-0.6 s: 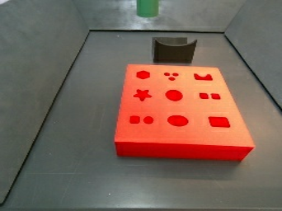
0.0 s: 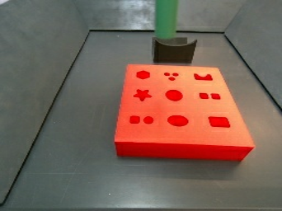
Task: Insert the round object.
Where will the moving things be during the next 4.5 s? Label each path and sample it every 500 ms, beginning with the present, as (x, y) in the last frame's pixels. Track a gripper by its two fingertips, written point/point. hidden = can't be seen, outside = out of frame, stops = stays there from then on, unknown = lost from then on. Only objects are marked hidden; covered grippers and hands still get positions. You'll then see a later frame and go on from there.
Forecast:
green cylinder: (167, 10) (180, 36) (193, 62) (191, 67) (186, 67) (181, 67) (183, 73) (178, 74) (171, 80) (171, 91)
red block with shaped holes: (181, 112) (181, 112) (181, 112) (181, 112) (181, 112) (181, 112) (181, 112) (178, 112) stops
gripper: outside outside (185, 63)/(209, 63) (181, 62)/(205, 63) (176, 62)/(199, 65) (171, 62)/(194, 66) (173, 68)/(196, 71) (168, 70)/(190, 73) (162, 76)/(182, 80) (162, 86)/(182, 91)

